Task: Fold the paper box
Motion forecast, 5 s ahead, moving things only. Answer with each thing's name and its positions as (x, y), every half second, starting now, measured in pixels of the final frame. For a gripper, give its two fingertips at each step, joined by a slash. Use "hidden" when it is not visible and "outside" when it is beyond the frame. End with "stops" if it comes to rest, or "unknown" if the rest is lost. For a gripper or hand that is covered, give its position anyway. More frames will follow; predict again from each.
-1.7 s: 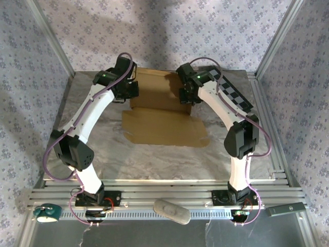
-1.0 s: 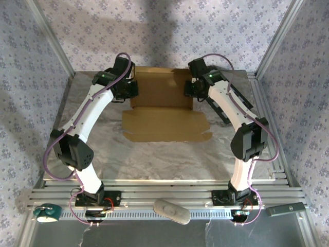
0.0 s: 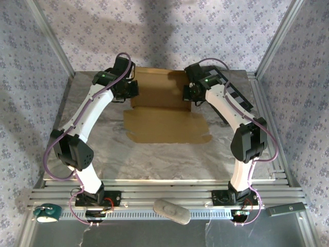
brown cardboard box: (164, 108) (165, 108) (166, 107) (165, 107) (163, 109) (160, 115) (159, 118) (157, 121) (153, 125) (149, 129) (147, 137)
robot's left gripper: (132, 93)/(132, 93) (131, 92)/(132, 92) (132, 92)/(133, 92) (132, 92)/(132, 92) (132, 93)/(132, 93) (132, 98)/(133, 98) (134, 98)/(134, 99) (134, 100)/(135, 100) (132, 103)/(133, 103) (130, 105)/(130, 105) (132, 106)/(135, 107)
robot's right gripper: (190, 97)/(190, 97) (191, 92)/(191, 92) (192, 92)/(193, 92) (188, 88)/(200, 87) (193, 77)/(206, 77) (176, 82)/(187, 72) (167, 91)/(174, 81) (167, 87)/(168, 85) (165, 91)/(165, 91) (163, 97)/(163, 97) (165, 108)/(165, 108)

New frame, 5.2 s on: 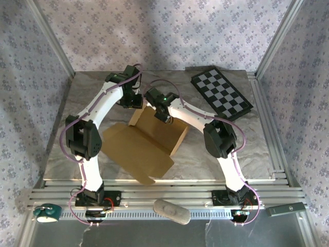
brown cardboard box: (145, 142) (147, 135) (168, 117) (165, 114) (166, 113) (169, 114) (167, 115) (165, 115) (166, 114) (169, 114) (169, 117)
robot's left gripper: (133, 107)/(139, 108) (128, 98)/(136, 97) (112, 96)/(120, 94) (124, 108)/(131, 104) (143, 103)/(148, 100) (152, 106)/(158, 104) (147, 107)/(155, 105) (147, 103)/(159, 101) (154, 106)/(164, 107) (156, 104)/(156, 105) (151, 105)/(152, 105)
robot's right gripper: (167, 112)/(167, 112) (172, 114)/(172, 114) (193, 117)/(193, 116) (194, 123)/(195, 123) (192, 122)/(192, 122) (189, 121)/(189, 121) (187, 122)/(188, 122) (186, 123)/(187, 123) (186, 123)/(187, 124) (181, 112)/(191, 117) (204, 99)/(217, 99)

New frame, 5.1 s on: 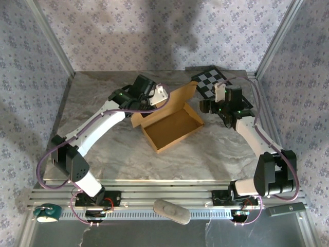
brown cardboard box: (169, 117) (168, 118) (166, 117) (164, 113) (162, 110) (160, 108) (158, 106) (157, 105) (156, 105) (154, 105) (153, 110)
robot's left gripper: (151, 104)/(151, 104) (150, 102)/(150, 102) (150, 101)/(150, 101) (148, 98)/(148, 99) (130, 84)/(142, 91) (107, 100)/(119, 101) (117, 94)/(125, 97) (118, 92)/(127, 96) (126, 91)/(131, 93) (126, 91)/(127, 91) (125, 97)/(125, 97)
robot's right gripper: (201, 102)/(215, 100) (196, 101)/(207, 92) (191, 93)/(199, 85) (191, 92)/(191, 92) (191, 96)/(191, 96) (191, 96)/(191, 96) (189, 94)/(189, 94) (188, 94)/(188, 94) (184, 93)/(184, 93) (180, 94)/(180, 94) (179, 99)/(179, 99)

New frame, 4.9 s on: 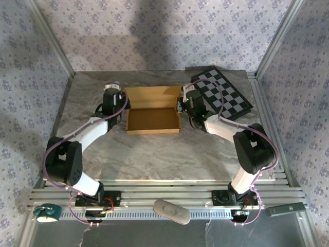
brown cardboard box: (153, 109) (152, 115) (150, 119) (147, 122) (149, 122) (151, 120) (151, 119) (152, 117) (153, 112) stops
robot's left gripper: (125, 97)/(125, 97) (123, 104)/(124, 104) (121, 111)/(122, 111) (119, 119)/(120, 119) (122, 124)/(122, 123) (123, 123)/(124, 123) (124, 123)/(124, 123) (127, 124)/(127, 124) (123, 135)/(131, 134) (116, 129)/(122, 126) (120, 116)/(126, 111)
robot's right gripper: (178, 98)/(179, 98) (177, 103)/(177, 103) (175, 108)/(175, 108) (172, 113)/(173, 113) (170, 122)/(179, 120) (182, 124)/(192, 124) (182, 88)/(189, 92) (167, 102)/(172, 105) (169, 115)/(173, 117) (169, 117)/(173, 120) (170, 119)/(174, 122)

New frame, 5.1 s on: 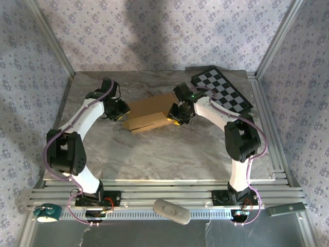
robot's left gripper: (122, 116)/(127, 112) (127, 126)/(130, 124) (127, 125)/(129, 124) (125, 125)/(129, 123) (124, 123)/(131, 121) (125, 132)/(133, 130) (127, 135)/(134, 132) (125, 133)/(133, 131) (123, 130)/(131, 128) (127, 128)/(133, 126) (127, 126)/(134, 124)
robot's right gripper: (169, 120)/(174, 122) (170, 118)/(175, 121) (179, 98)/(182, 99) (173, 109)/(176, 110) (179, 107)/(186, 109) (174, 115)/(183, 116) (173, 117)/(181, 118) (174, 118)/(181, 118) (174, 119)/(182, 119) (174, 119)/(182, 119) (176, 117)/(186, 118)

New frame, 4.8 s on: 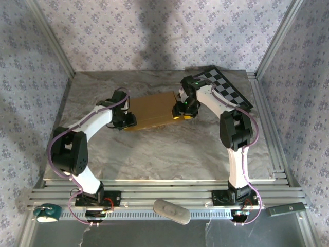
robot's left gripper: (128, 127)/(134, 125) (128, 126)/(136, 123) (130, 125)/(135, 123) (128, 125)/(132, 123) (129, 124)/(131, 122) (129, 123)/(131, 121) (130, 123)/(131, 122) (129, 125)/(132, 122) (128, 123)/(132, 119) (128, 127)/(131, 124) (122, 124)/(128, 121)
robot's right gripper: (175, 118)/(185, 118) (174, 116)/(183, 117) (175, 115)/(182, 116) (177, 115)/(180, 116) (179, 114)/(181, 115) (180, 113)/(181, 113) (180, 111)/(181, 112) (179, 112)/(182, 114) (179, 114)/(182, 116) (178, 113)/(182, 115) (177, 111)/(182, 113)

